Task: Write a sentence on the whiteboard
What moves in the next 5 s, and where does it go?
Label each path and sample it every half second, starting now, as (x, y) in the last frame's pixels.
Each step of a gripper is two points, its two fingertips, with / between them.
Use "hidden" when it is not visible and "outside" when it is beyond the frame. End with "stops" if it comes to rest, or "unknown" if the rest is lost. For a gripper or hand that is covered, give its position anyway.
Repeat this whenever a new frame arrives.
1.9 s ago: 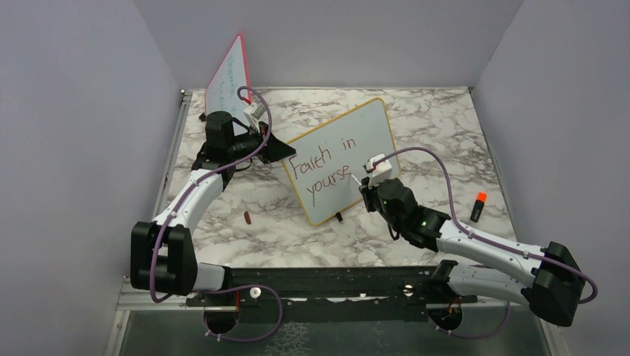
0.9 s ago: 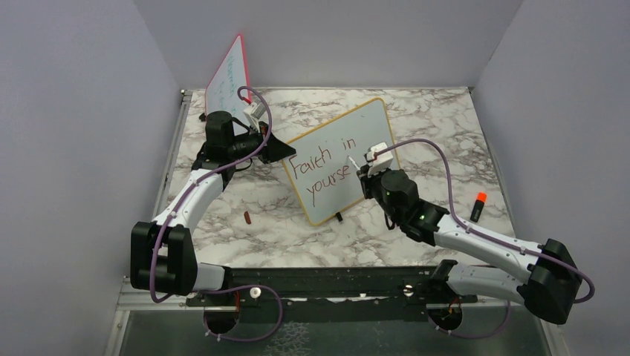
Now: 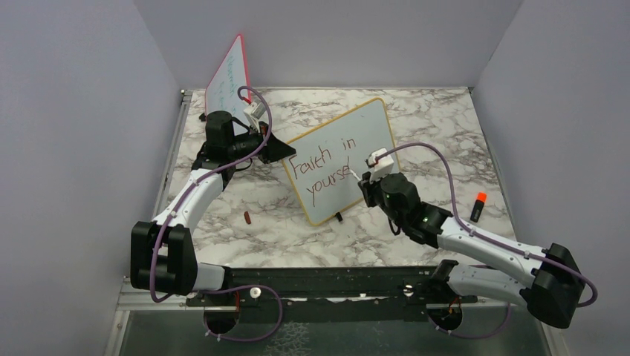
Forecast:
robot's right gripper: (361, 180)/(363, 179) (364, 186)/(366, 185) (365, 180)/(367, 179) (365, 173)/(367, 172) (363, 175)/(365, 174) (364, 183)/(366, 182) (364, 193)/(366, 192) (367, 183)/(369, 182) (363, 180)/(365, 179) (367, 176)/(369, 175) (369, 173)/(372, 172)

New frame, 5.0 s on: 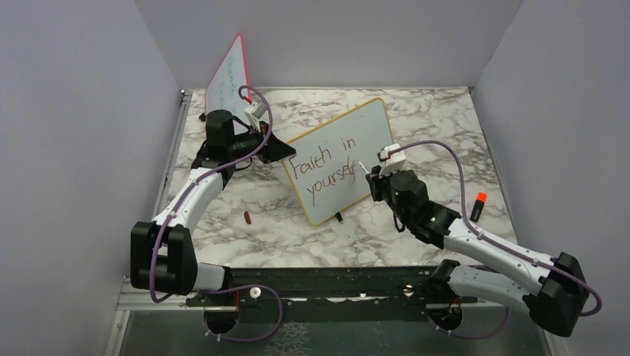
white marker pen: (368, 174) (372, 176) (374, 177) (370, 183) (362, 195) (351, 206) (350, 209) (351, 210) (352, 210) stops
robot's right gripper: (369, 173)/(372, 172) (373, 176)/(375, 175) (375, 176)/(378, 176) (374, 177)/(376, 177) (361, 196)/(363, 195) (351, 206)/(353, 205) (350, 210)/(352, 208) (351, 209)/(352, 207) (355, 211)/(356, 210) stops

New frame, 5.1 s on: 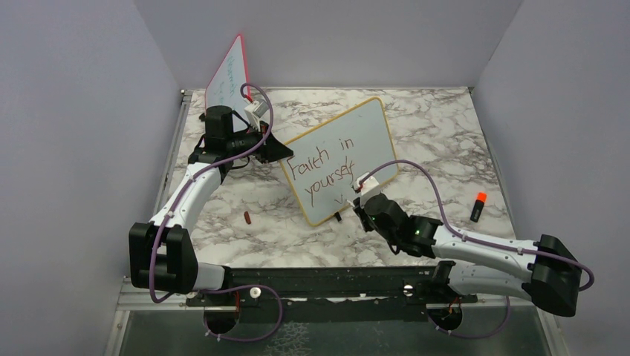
robot's right gripper: (357, 208)/(359, 207) (357, 208)/(359, 206) (355, 204)/(357, 203) (356, 204)/(358, 203) (358, 208)/(360, 207) (358, 207)/(360, 206) (358, 201)/(361, 200) (358, 202)/(360, 201) (358, 206)/(360, 205) (359, 205)/(362, 203) (362, 197)/(364, 196)

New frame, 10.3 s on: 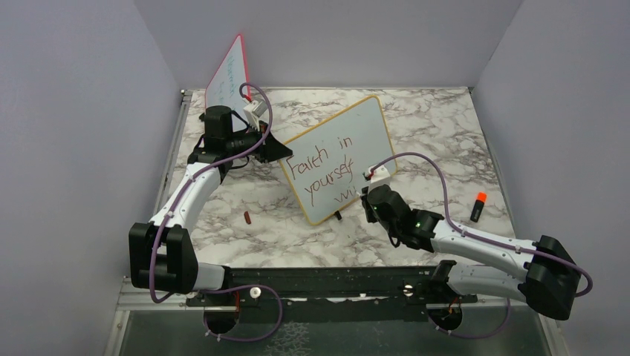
white marker pen: (363, 198) (364, 196) (365, 192) (367, 191) (371, 190) (373, 186) (373, 184) (372, 184) (371, 186) stops
robot's right gripper: (365, 200)/(367, 199) (365, 197)/(367, 196) (367, 193)/(369, 193) (369, 193)/(372, 192) (371, 194)/(373, 194) (375, 185)/(378, 185) (374, 186)/(377, 185) (371, 185)/(374, 184) (370, 188)/(372, 187) (373, 190)/(376, 190) (374, 192)/(376, 191)

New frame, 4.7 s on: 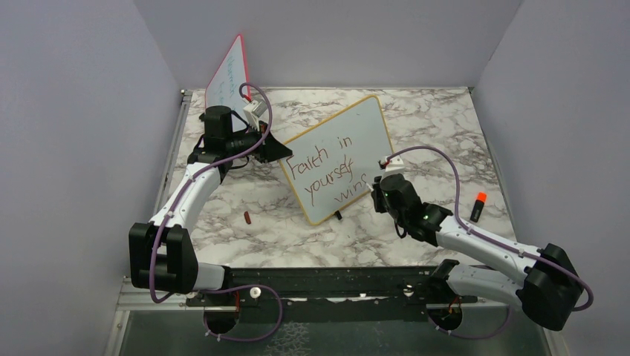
white marker pen: (373, 190) (373, 190) (372, 191) (378, 188) (377, 187) (387, 186) (395, 183) (401, 182) stops
robot's left gripper: (290, 150)/(290, 150) (290, 150)/(290, 150) (290, 150)/(290, 150) (290, 150)/(290, 150) (290, 150)/(290, 150) (289, 149)/(290, 150) (273, 142)/(286, 145) (237, 156)/(262, 151) (231, 200)/(252, 188) (240, 215)/(249, 210) (246, 214)/(252, 212)
robot's right gripper: (374, 191)/(377, 191) (373, 192)/(375, 192) (373, 192)/(375, 191) (379, 189)/(381, 188) (378, 188)/(381, 188) (388, 186)/(391, 186) (395, 182)/(397, 182) (401, 180)/(403, 180) stops

